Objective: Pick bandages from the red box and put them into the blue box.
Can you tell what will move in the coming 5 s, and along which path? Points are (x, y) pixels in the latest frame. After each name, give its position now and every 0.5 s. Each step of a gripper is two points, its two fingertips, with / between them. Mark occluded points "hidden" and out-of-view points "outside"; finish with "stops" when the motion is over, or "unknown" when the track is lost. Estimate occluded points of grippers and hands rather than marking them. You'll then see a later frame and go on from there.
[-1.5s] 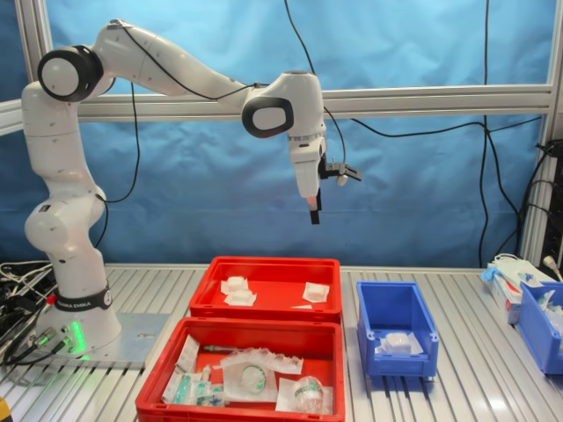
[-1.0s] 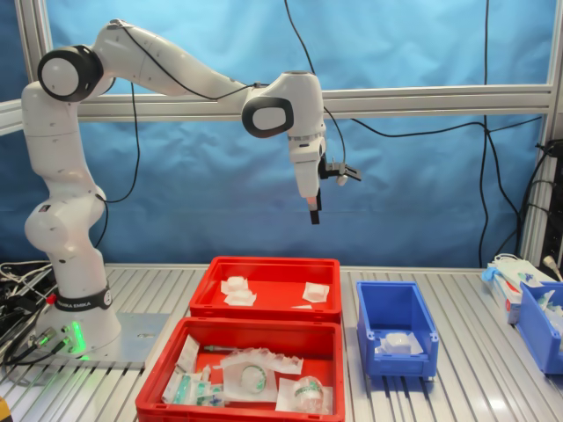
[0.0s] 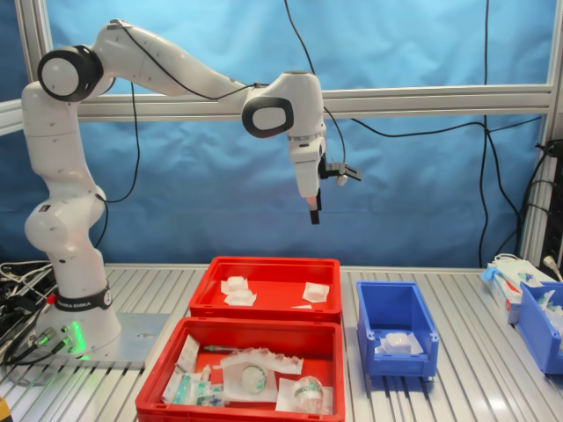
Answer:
gripper: (315, 217)/(318, 206) (315, 217)/(318, 206) (315, 217)/(318, 206) (319, 218)/(321, 206) (328, 236)/(330, 223) (331, 249)/(332, 235) (334, 254)/(335, 241) (339, 249)/(339, 236) (336, 247)/(334, 235) (327, 262)/(325, 249) (322, 272)/(322, 258)

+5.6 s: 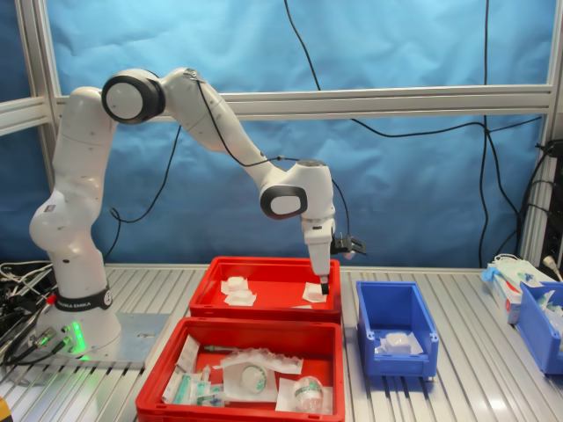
gripper: (325, 288)/(326, 273) (324, 292)/(325, 277) (324, 290)/(324, 275) (324, 289)/(323, 275) (322, 294)/(321, 279) (316, 298)/(316, 284) (313, 302)/(313, 287) (314, 310)/(314, 295) (312, 314)/(311, 299) (308, 316)/(308, 300) (305, 316)/(305, 300)

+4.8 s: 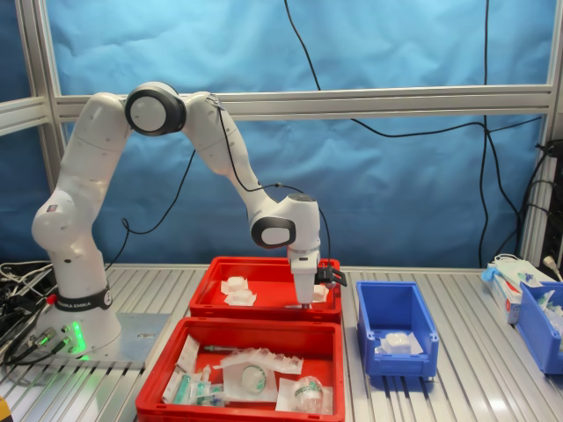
white packaged bandage: (298, 313) (298, 312) (298, 312) (298, 312) (298, 313) (298, 312) (305, 301) (339, 262) (372, 222) (397, 211) (396, 253)
gripper: (307, 316)/(307, 300) (301, 317)/(301, 302) (299, 318)/(299, 302) (299, 316)/(299, 304) (299, 313)/(299, 306) (299, 311)/(299, 308) (298, 302)/(298, 299) (322, 254)/(322, 251) (369, 204)/(369, 202) (392, 209)/(392, 207) (394, 258)/(395, 256)

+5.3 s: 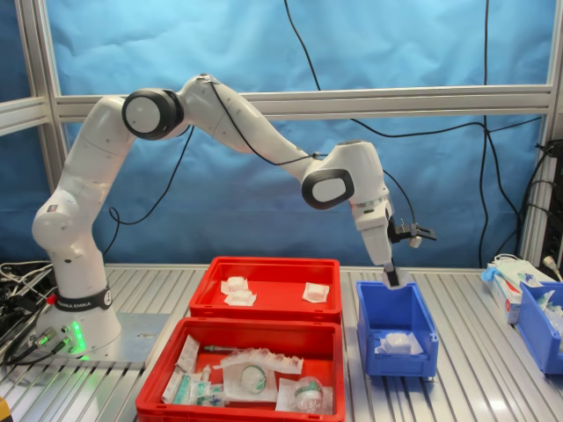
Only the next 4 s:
white packaged bandage: (396, 278) (397, 280) (399, 287) (399, 324) stops
gripper: (391, 276)/(391, 274) (393, 277)/(393, 275) (395, 276)/(396, 270) (395, 278)/(396, 268) (388, 274)/(389, 262) (378, 232)/(380, 220) (357, 214)/(359, 202) (335, 209)/(338, 198) (323, 226)/(327, 214)

